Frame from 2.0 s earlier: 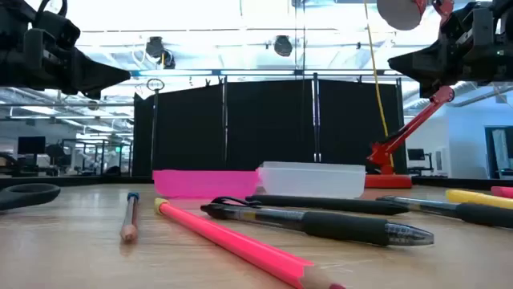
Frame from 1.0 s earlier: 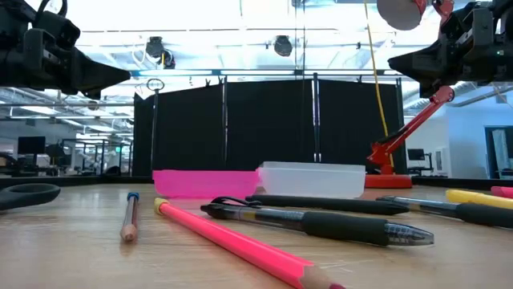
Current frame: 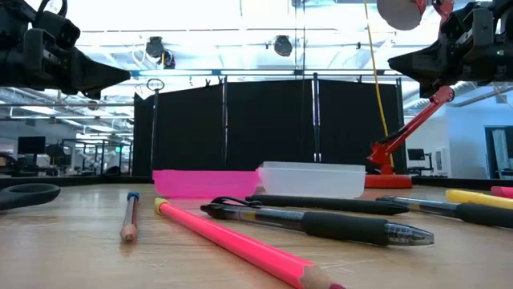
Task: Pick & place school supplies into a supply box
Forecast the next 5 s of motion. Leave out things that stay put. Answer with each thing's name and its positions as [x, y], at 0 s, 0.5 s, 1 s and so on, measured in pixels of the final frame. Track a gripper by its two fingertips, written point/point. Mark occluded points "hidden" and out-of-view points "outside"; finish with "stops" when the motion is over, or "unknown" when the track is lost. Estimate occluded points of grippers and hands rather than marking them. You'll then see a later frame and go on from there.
robot's left gripper: [129, 75]/[129, 75] [129, 75]/[129, 75] [129, 75]/[129, 75] [129, 75]/[129, 75] [129, 75]/[129, 75] [129, 75]/[129, 75] [129, 75]/[129, 75] [129, 75]/[129, 75] [129, 75]/[129, 75] [129, 71]/[129, 71] [128, 62]/[127, 61]

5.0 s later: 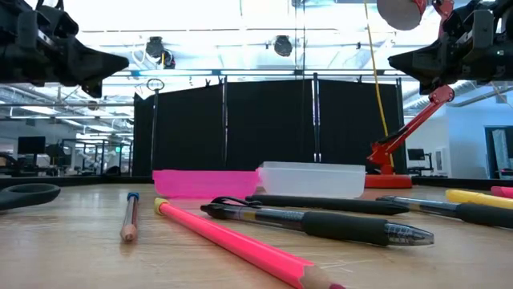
pink highlighter: [503, 192] [503, 192] [503, 192] [503, 192] [503, 192] [503, 192] [503, 192] [500, 192] [475, 124] [358, 51] [321, 64]
robot's left gripper: [128, 62]/[127, 61] [130, 53]/[129, 52] [130, 47]/[129, 47] [130, 49]/[129, 48] [130, 50]/[130, 49] [130, 50]/[130, 49] [130, 53]/[130, 53] stops
robot's right gripper: [389, 68]/[389, 68] [382, 30]/[382, 30] [373, 15]/[373, 15] [477, 27]/[482, 29] outside outside outside outside [480, 120]/[483, 123] [342, 40]/[344, 44] [304, 46]/[306, 49]

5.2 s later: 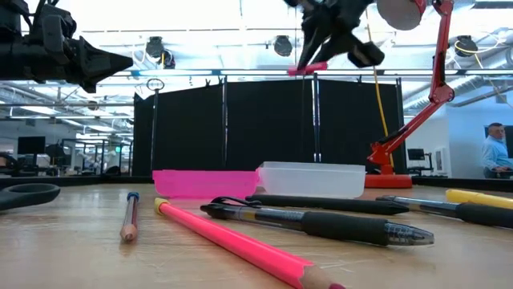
pink highlighter: [307, 69] [299, 148] hidden hidden hidden hidden hidden hidden hidden hidden hidden
yellow highlighter: [483, 199] [483, 199] [483, 199] [483, 199] [483, 199] [483, 199] [483, 199] [483, 199] [483, 199] [479, 199] [470, 199]
robot's right gripper: [296, 65]/[299, 68] [289, 147]/[291, 148] [284, 179]/[286, 180] [275, 175]/[286, 179] [272, 134]/[284, 140] [332, 69]/[340, 75] [405, 66]/[405, 66] [501, 106]/[502, 106] [459, 133]/[490, 135] [466, 191]/[511, 189] outside

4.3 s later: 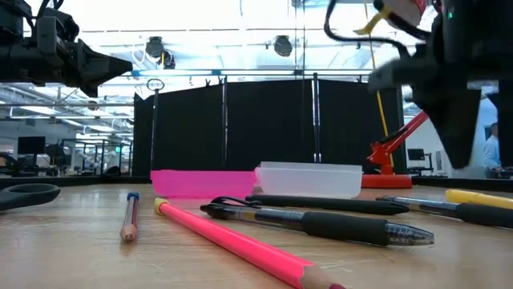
yellow highlighter: [483, 199] [473, 199] [464, 199] [458, 185] [446, 124] [395, 71] [342, 81] hidden hidden hidden hidden
robot's right gripper: [456, 162]/[502, 161] outside outside [488, 200]/[491, 201] [477, 118]/[480, 119] [415, 48]/[418, 49] [310, 98]/[312, 99] [300, 167]/[302, 167] [306, 184]/[311, 184] [302, 177]/[313, 178] [287, 87]/[293, 91]

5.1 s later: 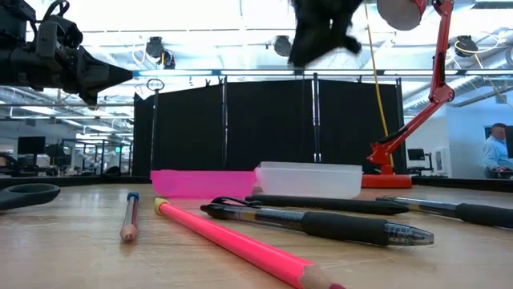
robot's left gripper: [132, 75]/[132, 74] [132, 77]/[132, 76] [132, 70]/[132, 70] [127, 71]/[127, 70] [160, 56]/[161, 56] [183, 30]/[184, 29] [152, 20]/[152, 20] [89, 20]/[89, 20] [30, 99]/[32, 99] [8, 109]/[53, 109] [18, 141]/[57, 143]
robot's right gripper: [285, 59]/[290, 63] [324, 2]/[324, 2] [346, 47]/[346, 47] [366, 37]/[366, 37] [391, 53]/[391, 53] [412, 27]/[412, 27] [421, 14]/[421, 14] [420, 23]/[420, 23] [421, 20]/[421, 20] [421, 39]/[421, 39] [401, 52]/[401, 52]

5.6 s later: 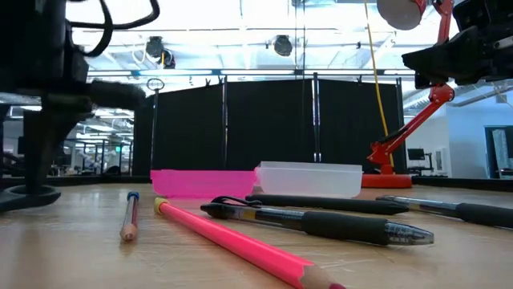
black-handled scissors: [26, 197] [22, 196] [24, 195] [72, 148] [149, 124] [226, 136] [304, 149] hidden hidden hidden hidden
robot's left gripper: outside/[31, 188] outside/[17, 226] [6, 222]/[22, 223] [74, 157]/[85, 156] [217, 88]/[225, 85] [308, 125]/[314, 122] [302, 149]/[308, 147] [298, 172]/[304, 170] [292, 170]/[298, 169] [288, 173]/[309, 168] [272, 91]/[294, 81]
robot's right gripper: [402, 57]/[402, 57] [402, 60]/[402, 60] [403, 64]/[403, 64] [403, 67]/[403, 67] [403, 67]/[403, 67] [405, 82]/[405, 82] [406, 85]/[406, 85] [404, 78]/[404, 78] stops

